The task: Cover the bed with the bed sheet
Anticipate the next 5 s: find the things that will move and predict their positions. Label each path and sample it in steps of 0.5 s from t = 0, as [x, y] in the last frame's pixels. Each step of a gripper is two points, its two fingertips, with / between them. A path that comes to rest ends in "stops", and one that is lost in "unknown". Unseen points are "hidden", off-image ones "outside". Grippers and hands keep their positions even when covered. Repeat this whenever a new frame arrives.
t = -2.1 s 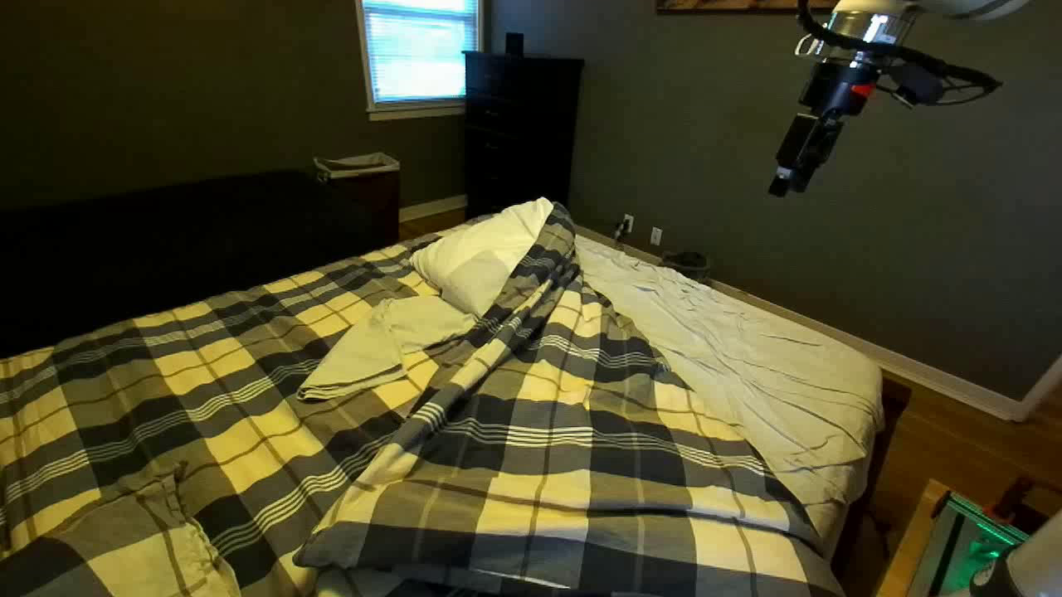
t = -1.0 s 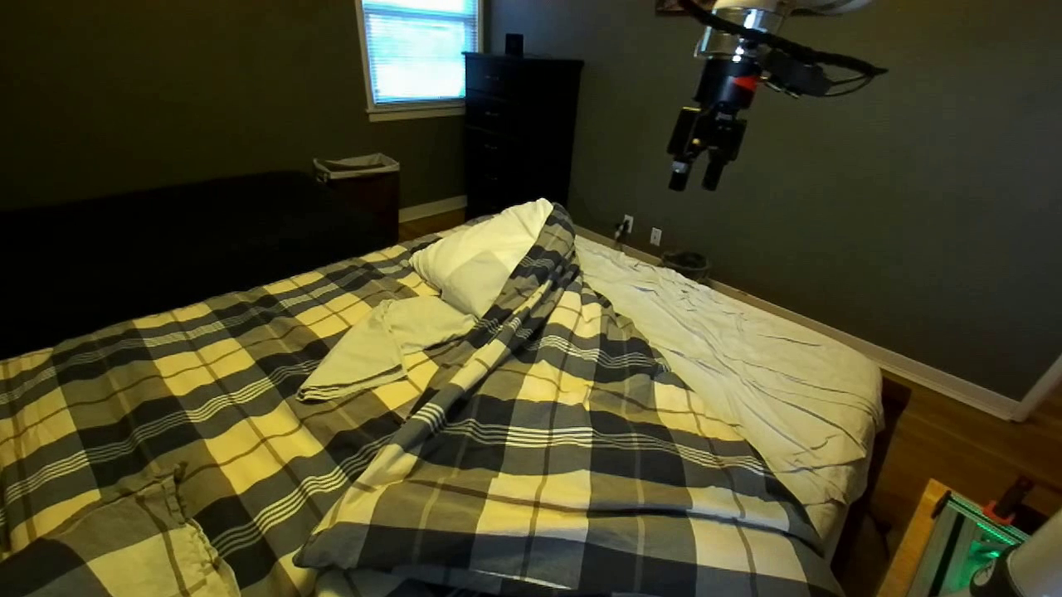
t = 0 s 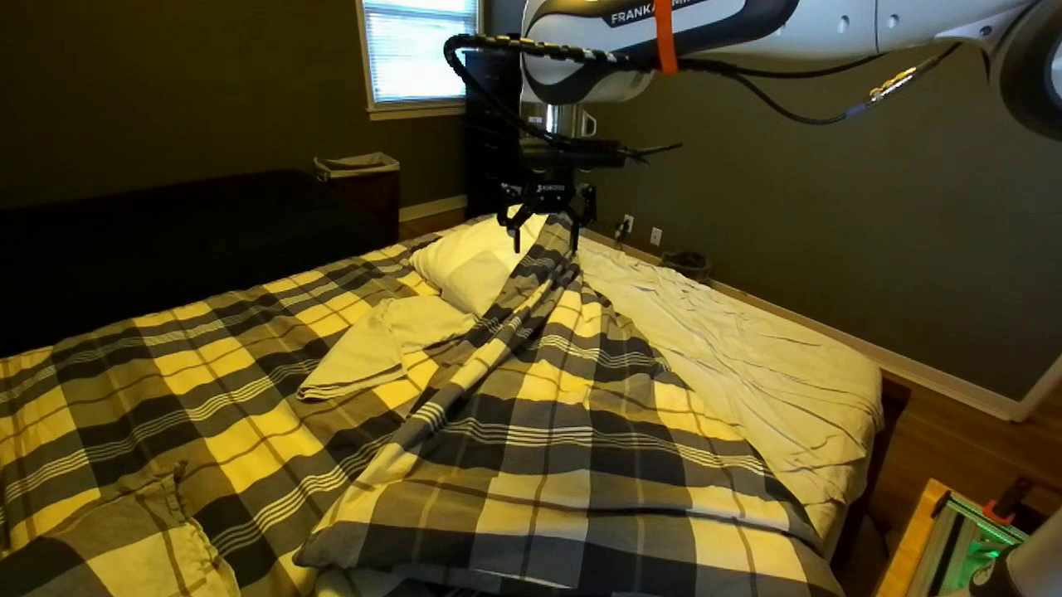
gripper: [571, 250]/[520, 253] [574, 245]/[522, 247] [533, 284]/[481, 295] [519, 346]/[468, 366] [515, 369]/[469, 393] [512, 371]/[466, 395] [494, 387]/[446, 404] [467, 401]/[421, 406] [469, 415]/[424, 418] [469, 425]/[449, 429] [454, 425]/[453, 426]

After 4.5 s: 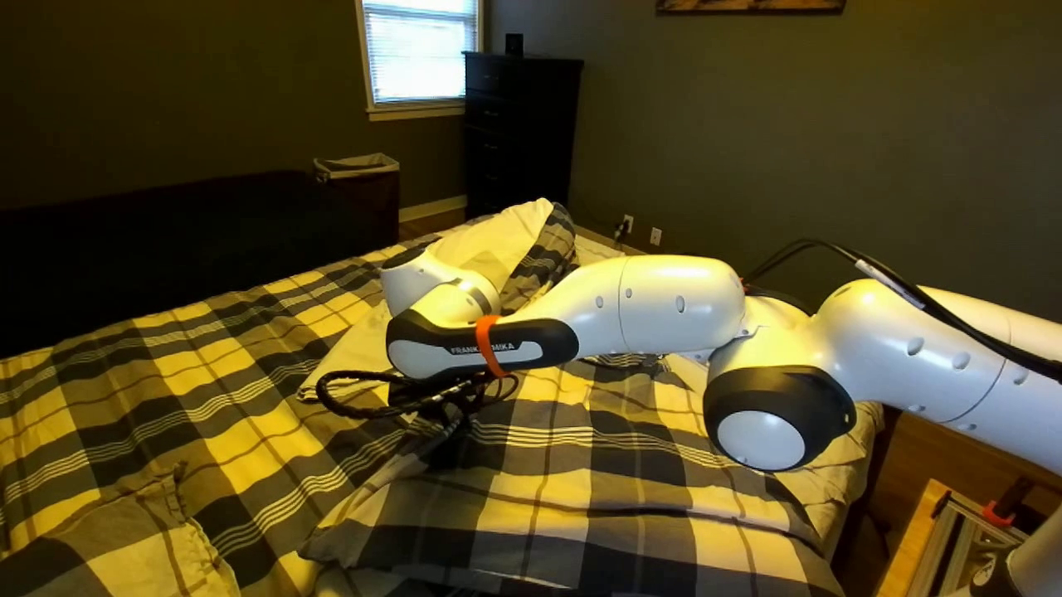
gripper: [470, 425]/[448, 428] [454, 427]/[454, 427] [469, 391]/[469, 391] [489, 336]/[488, 336] [514, 310]/[513, 310] [517, 309]/[516, 309] [538, 290]/[538, 290] [609, 278]/[608, 278] [664, 284]/[663, 285] [685, 283]/[685, 283] [713, 269]/[713, 269]

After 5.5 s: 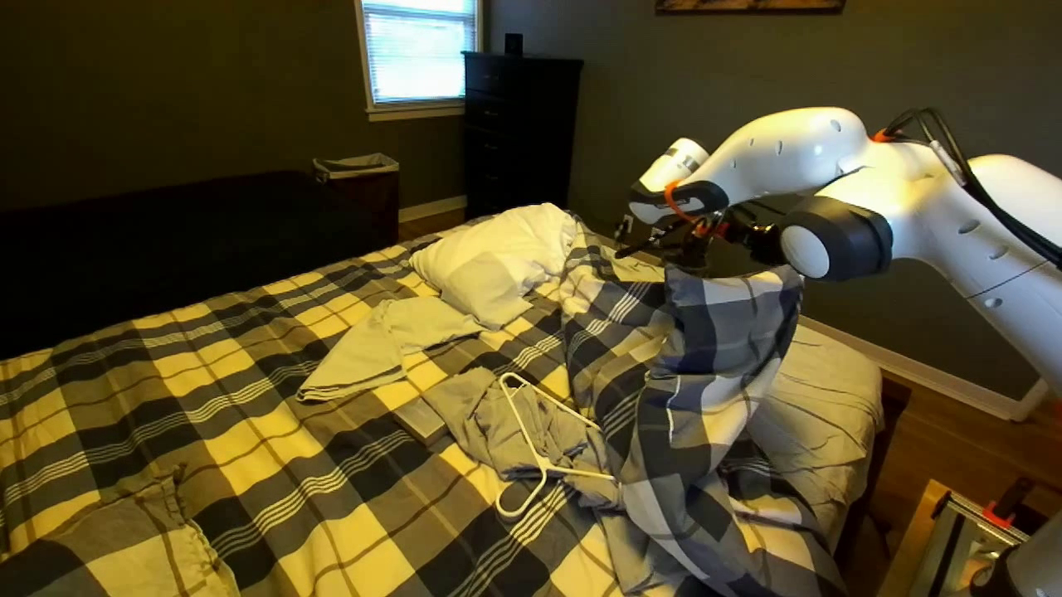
plaid bed sheet: [446, 418] [460, 416] [463, 416] [463, 417] [463, 417] [463, 418] [467, 419] stops
gripper: [801, 268]/[801, 268] [896, 282]/[896, 282] [898, 282]/[898, 283] [898, 283]/[898, 283] [888, 283]/[888, 283] [867, 275]/[866, 275] [882, 295]/[882, 294] [899, 319]/[899, 318] [918, 312]/[918, 311] [929, 319]/[928, 313] [910, 319]/[911, 297]

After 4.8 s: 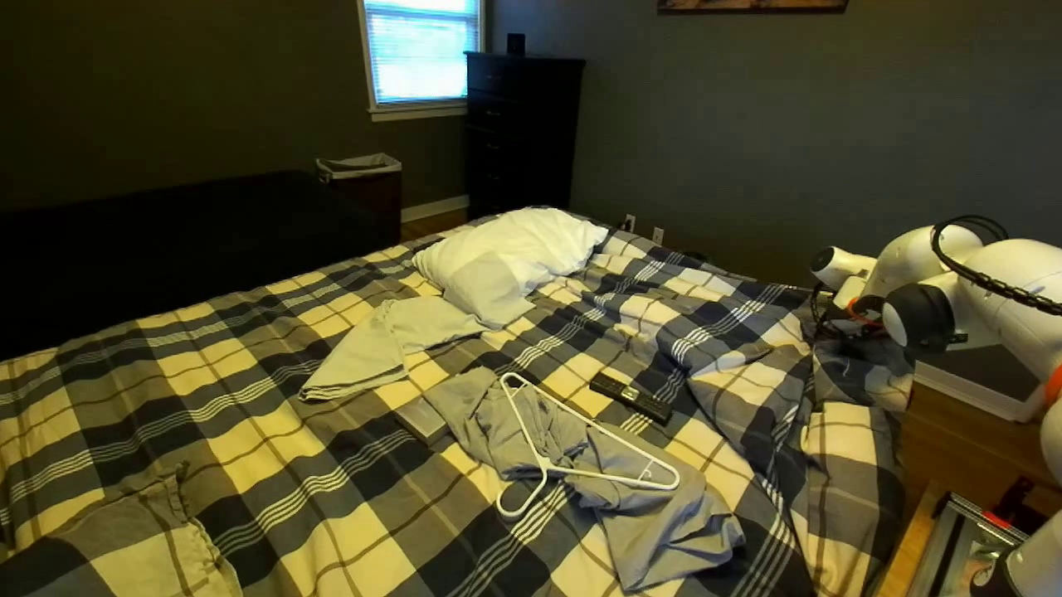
gripper: [923, 328]/[922, 312] [889, 306]/[892, 281] [851, 311]/[850, 292] [819, 304]/[818, 292] [817, 313]/[815, 305] [798, 317]/[788, 304] [794, 340]/[771, 328] [840, 360]/[803, 353] [854, 379]/[833, 378] [893, 377]/[890, 377] [975, 417]/[975, 417]

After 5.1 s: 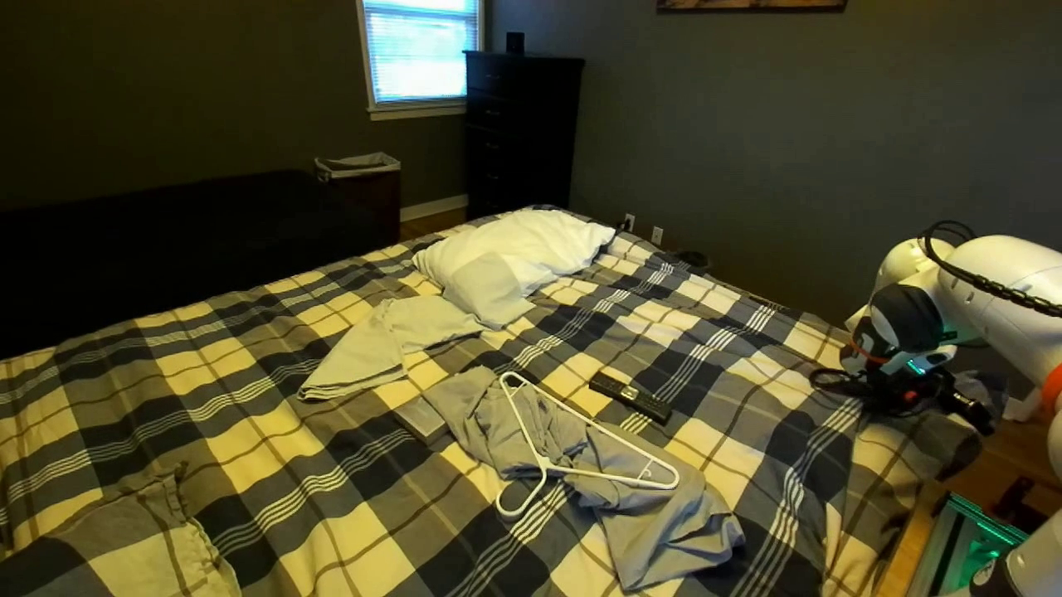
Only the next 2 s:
gripper: [996, 433]/[994, 432] [986, 407]/[971, 401] [889, 340]/[863, 329] [811, 315]/[780, 306] [767, 304]/[729, 299]

